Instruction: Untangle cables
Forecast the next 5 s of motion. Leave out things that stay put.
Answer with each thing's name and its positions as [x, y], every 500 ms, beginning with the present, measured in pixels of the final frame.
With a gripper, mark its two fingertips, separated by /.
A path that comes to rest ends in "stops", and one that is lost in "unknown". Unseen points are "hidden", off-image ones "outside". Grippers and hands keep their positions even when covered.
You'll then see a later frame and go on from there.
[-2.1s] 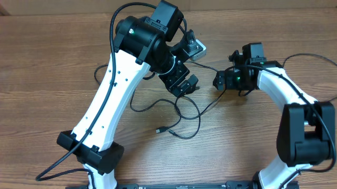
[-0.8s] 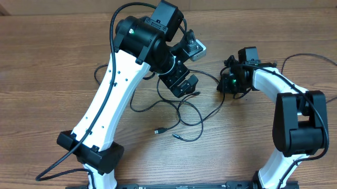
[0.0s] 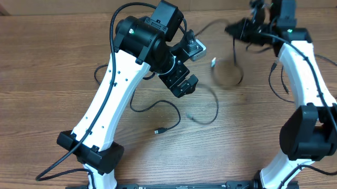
black cable with silver plug: [218, 71] [239, 39] [275, 37] [314, 45] [313, 43] [313, 47] [314, 51] stops
robot's left gripper: [175, 70]/[194, 91] [175, 70]/[194, 91] [175, 70]/[194, 91] [175, 70]/[194, 91] [175, 70]/[194, 91] [175, 70]/[194, 91] [175, 70]/[194, 91] [175, 70]/[194, 91] [170, 66]/[189, 88] [163, 62]/[183, 83] [101, 47]/[127, 54]
robot's right gripper: [228, 26]/[228, 26] outside outside outside outside outside outside [326, 7]/outside [240, 29]/[258, 28] [196, 49]/[215, 41] [181, 59]/[200, 47]

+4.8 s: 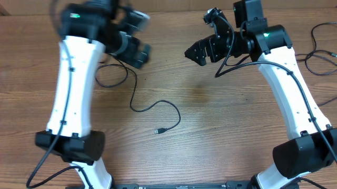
black USB cable: [135, 93] [135, 93] [135, 93] [135, 93] [135, 93] [135, 93] [135, 93] [139, 96] [157, 89] [190, 62] [226, 55]
robot's left gripper: [122, 49]/[148, 60] [89, 49]/[117, 54] [87, 47]/[115, 52] stops
robot's right gripper: [187, 55]/[206, 45] [162, 75]/[179, 61] [136, 90]/[153, 78] [126, 94]/[144, 83] [127, 92]/[145, 83] [128, 83]/[141, 77] [133, 81]/[140, 78] [139, 79]/[139, 79] [161, 69]/[161, 69] [205, 31]/[205, 31] [249, 29]/[249, 29]

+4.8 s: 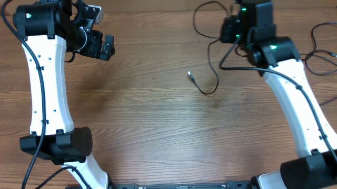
black USB cable: [211, 45] [249, 70] [287, 89] [312, 112] [316, 120] [315, 119] [316, 122] stops
robot's right gripper: [231, 25]/[231, 25] [275, 45]/[275, 45] [326, 63]/[326, 63] outside outside outside outside outside [284, 46]/[307, 55] [218, 51]/[240, 47] [213, 53]/[236, 48]

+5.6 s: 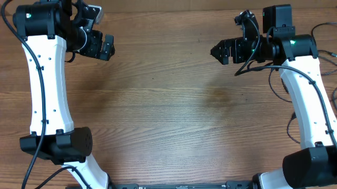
robot's left gripper: [87, 47]/[115, 52] [87, 47]/[115, 52] [87, 47]/[115, 52] [87, 47]/[115, 52] [87, 47]/[114, 52] [96, 41]/[124, 47] outside/[152, 2] outside/[169, 14] [101, 49]/[142, 70] [90, 89]/[122, 97] [92, 103]/[119, 104]

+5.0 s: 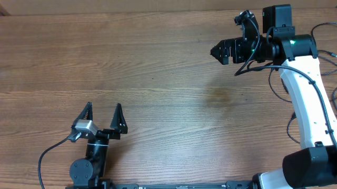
robot's left gripper: [92, 103]/[119, 104] [98, 110]/[125, 111] stops
robot's right gripper: [213, 53]/[236, 48] [213, 53]/[236, 48] [213, 53]/[236, 48] [213, 53]/[236, 48] [213, 53]/[236, 48] [214, 53]/[237, 48] [220, 53]/[245, 48] [222, 70]/[247, 66] [221, 85]/[245, 78] [221, 108]/[243, 101] [224, 114]/[247, 107]

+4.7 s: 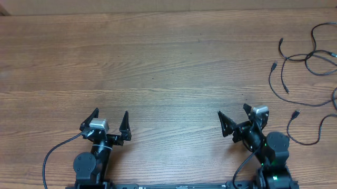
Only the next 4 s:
robot's right gripper: [221, 114]/[243, 107] [228, 111]/[253, 105] [235, 109]/[262, 103] [230, 112]/[257, 102] [235, 108]/[263, 103] stops

